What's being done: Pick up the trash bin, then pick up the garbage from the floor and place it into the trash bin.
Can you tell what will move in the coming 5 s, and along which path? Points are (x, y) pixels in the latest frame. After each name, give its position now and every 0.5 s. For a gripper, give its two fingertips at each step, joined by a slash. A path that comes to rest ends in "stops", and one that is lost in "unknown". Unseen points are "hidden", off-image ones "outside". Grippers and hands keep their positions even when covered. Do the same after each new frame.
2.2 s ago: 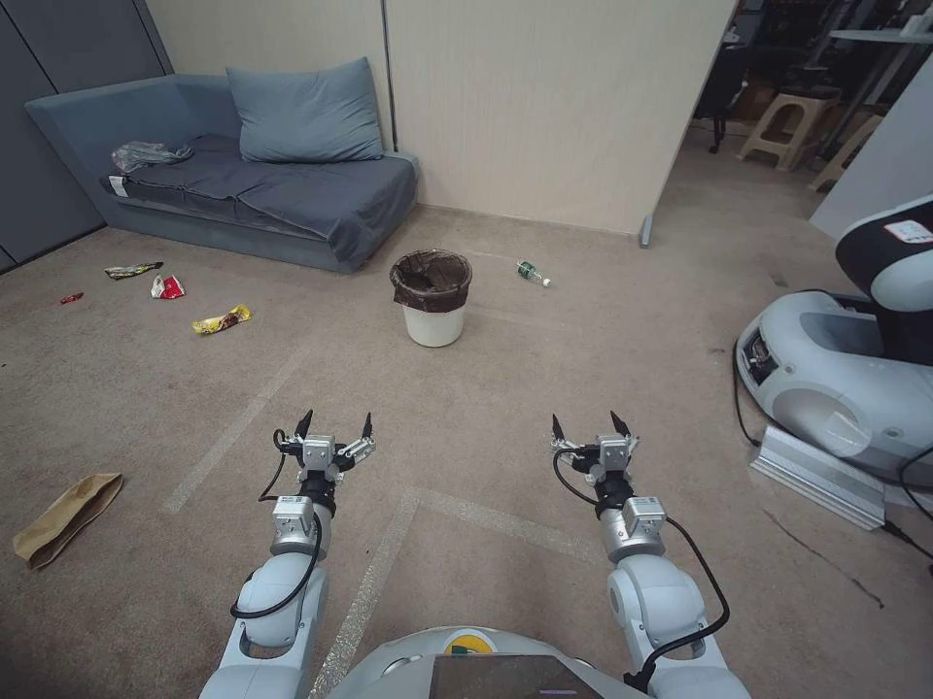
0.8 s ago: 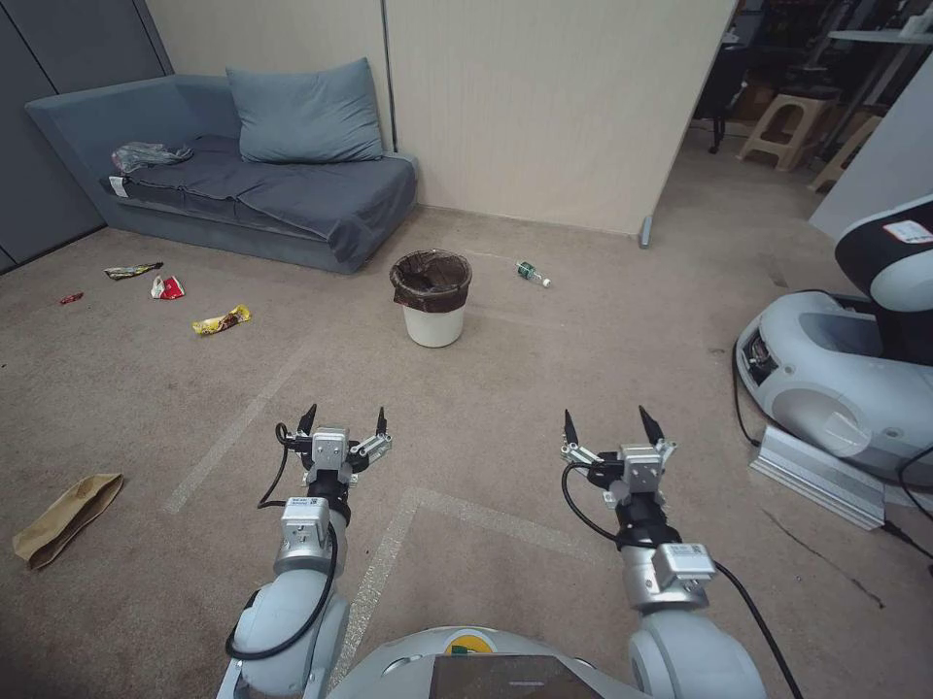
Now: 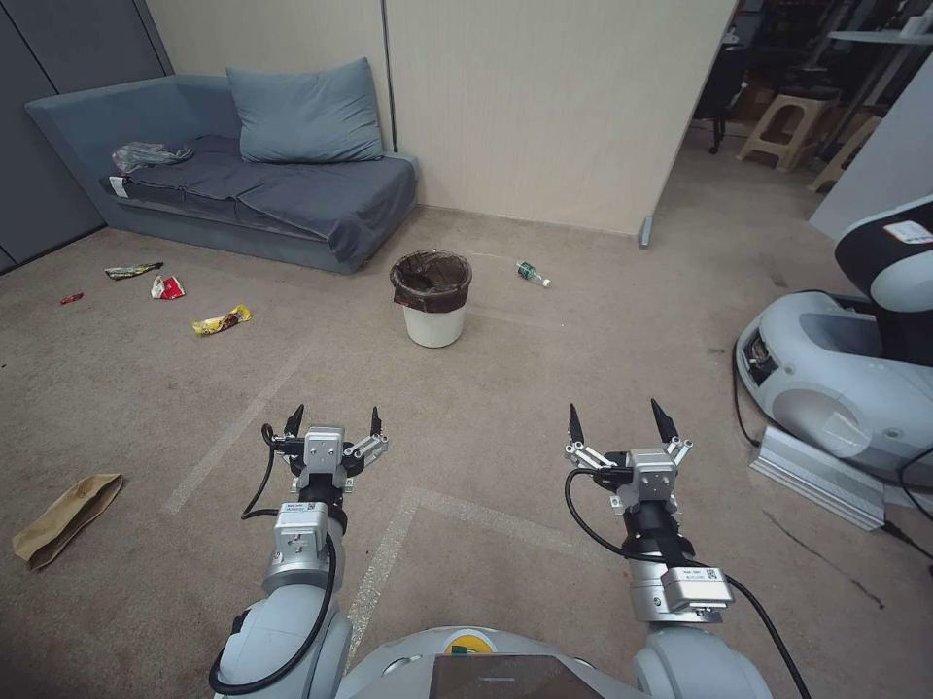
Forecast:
white trash bin with black liner: (432, 297) (430, 323) (428, 349) (424, 391) (422, 442) (421, 451) stops
clear plastic bottle with green label: (532, 272) (538, 291) (543, 310) (552, 338) (562, 372) (564, 379) stops
robot's left gripper: (308, 406)/(378, 408) (308, 407)/(378, 409) (308, 407)/(377, 409) (308, 407)/(378, 409) (308, 407)/(378, 409) (308, 408)/(378, 410) (328, 428)/(392, 424) (345, 439)/(400, 430) (344, 451)/(395, 441) (377, 466)/(404, 459) (392, 467)/(394, 466)
robot's right gripper: (652, 404)/(575, 407) (648, 405)/(572, 408) (648, 405)/(572, 409) (647, 405)/(571, 409) (646, 405)/(570, 410) (645, 404)/(569, 409) (642, 405)/(567, 411) (637, 407)/(563, 413) (637, 407)/(562, 414) stops

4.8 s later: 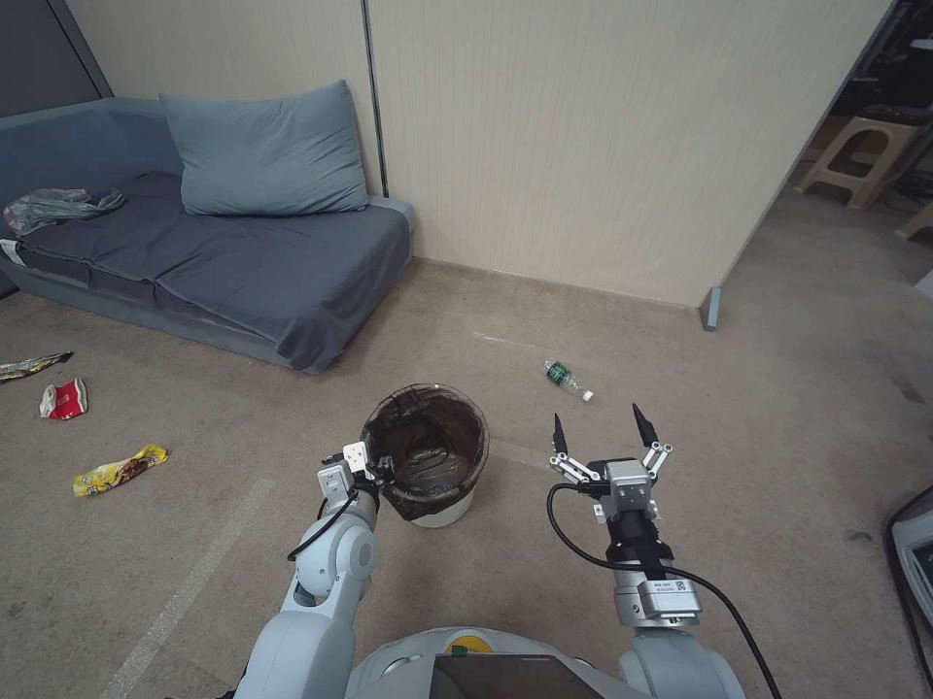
white trash bin with black liner: (426, 454) (429, 457) (425, 453) (416, 444) (412, 436) stops
clear plastic bottle with green label: (567, 380) (568, 380) (568, 380) (566, 379) (566, 379) (568, 384) (579, 423) (584, 440) (587, 450) (589, 457) (589, 457)
robot's left gripper: (385, 466)/(398, 463) (390, 469)/(392, 469) (385, 462)/(387, 461) (363, 415)/(365, 415) (348, 410)/(350, 409) stops
robot's right gripper: (632, 408)/(558, 417) (626, 407)/(552, 417) (629, 403)/(553, 413) (629, 400)/(552, 408) (635, 403)/(558, 408) (636, 403)/(559, 408) (636, 403)/(559, 408) (632, 403)/(556, 410) (643, 399)/(567, 406) (665, 384)/(596, 387) (654, 381)/(594, 389)

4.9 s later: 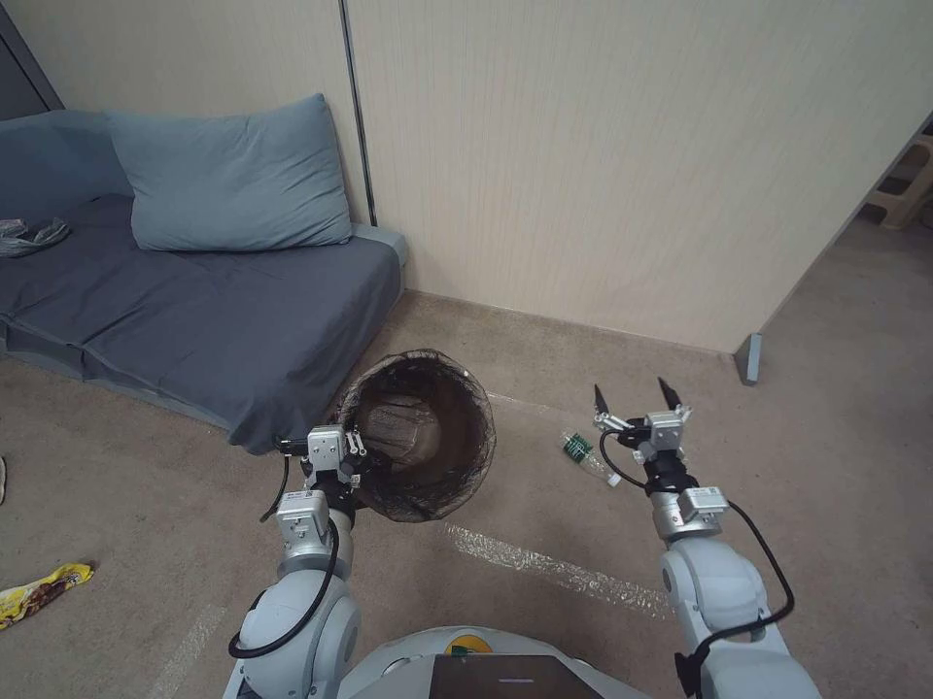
robot's right gripper: (666, 378)/(602, 383) (640, 390)/(591, 406) (616, 409)/(577, 436) (605, 427)/(572, 463) (588, 468)/(567, 513) (593, 457)/(567, 491) (610, 448)/(579, 476) (614, 449)/(581, 475) (615, 456)/(580, 477) stops

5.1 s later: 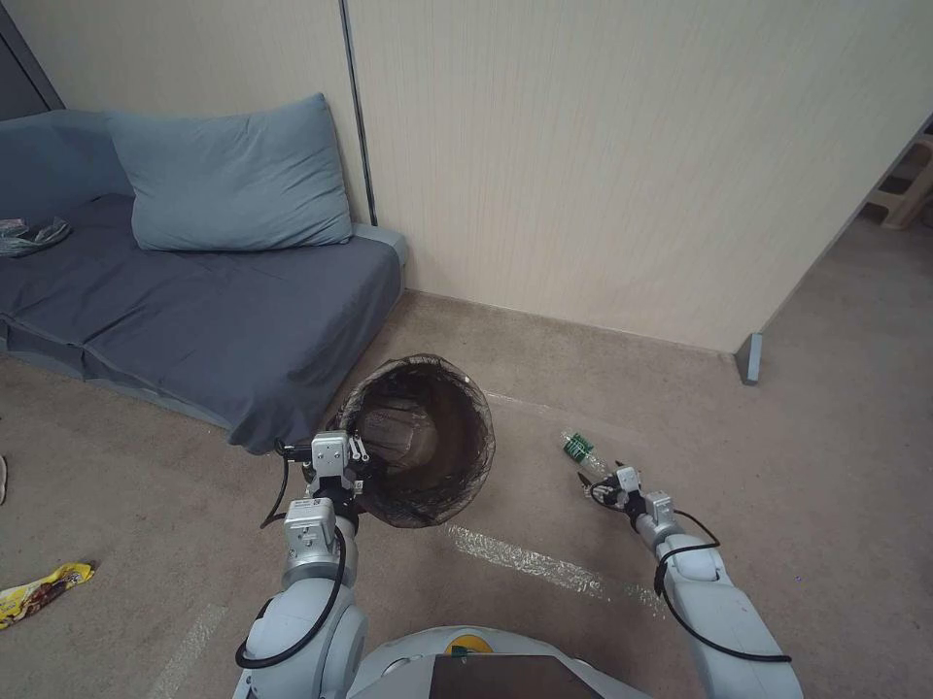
white trash bin with black liner: (414, 440) (414, 443) (416, 443) (418, 444) (420, 444) (436, 454) (446, 460) (446, 459) (446, 459) (444, 458) (437, 457)
clear plastic bottle with green label: (588, 457) (586, 457) (587, 441) (587, 425) (588, 409) (526, 382) (484, 378) (473, 408) (463, 438) (450, 454) (433, 450)
robot's left gripper: (352, 413)/(354, 412) (351, 414)/(353, 414) (351, 414)/(353, 414) (354, 412)/(356, 412) (356, 414)/(358, 414) (379, 426)/(381, 426) (388, 430)/(390, 430) (390, 430)/(392, 430) (386, 428)/(388, 428) (386, 428)/(388, 428) (377, 426)/(379, 426)
robot's right gripper: (617, 463)/(580, 473) (611, 462)/(584, 469) (601, 464)/(591, 466) (602, 464)/(593, 466) (602, 436)/(592, 438) (570, 366)/(559, 374) (489, 413)/(480, 427) (470, 440)/(462, 453) (477, 437)/(456, 469) (496, 415)/(456, 470) (617, 370)/(549, 387)

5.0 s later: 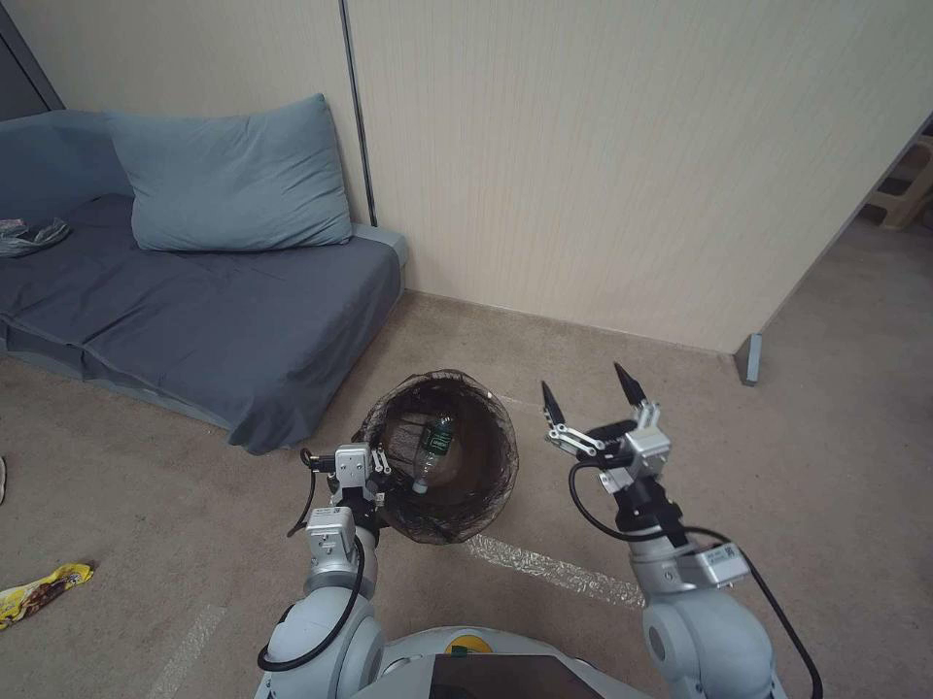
robot's right gripper: (617, 370)/(549, 387) (635, 422)/(567, 424) (645, 424)/(576, 423) (650, 416)/(578, 416) (649, 409)/(576, 410) (644, 408)/(571, 411) (638, 410)/(567, 413) stops

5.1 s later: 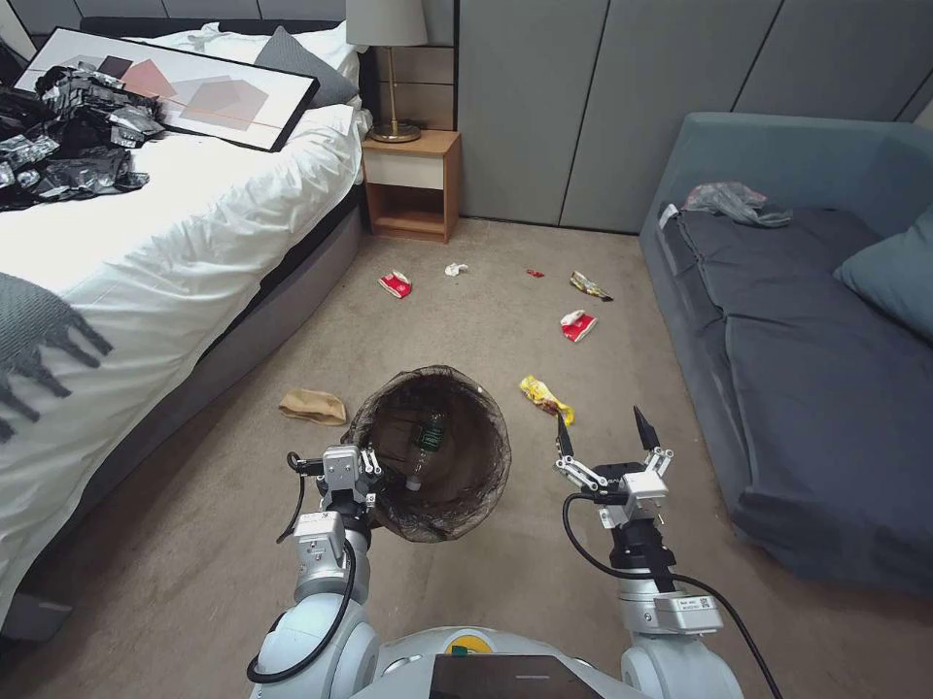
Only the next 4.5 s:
robot's right gripper: (634, 411)/(562, 417) (634, 411)/(562, 417) (634, 411)/(562, 417) (634, 411)/(562, 417) (634, 411)/(562, 417) (630, 411)/(561, 418) (627, 402)/(562, 415) (587, 451)/(542, 480) (586, 482)/(548, 515) (590, 505)/(555, 535)

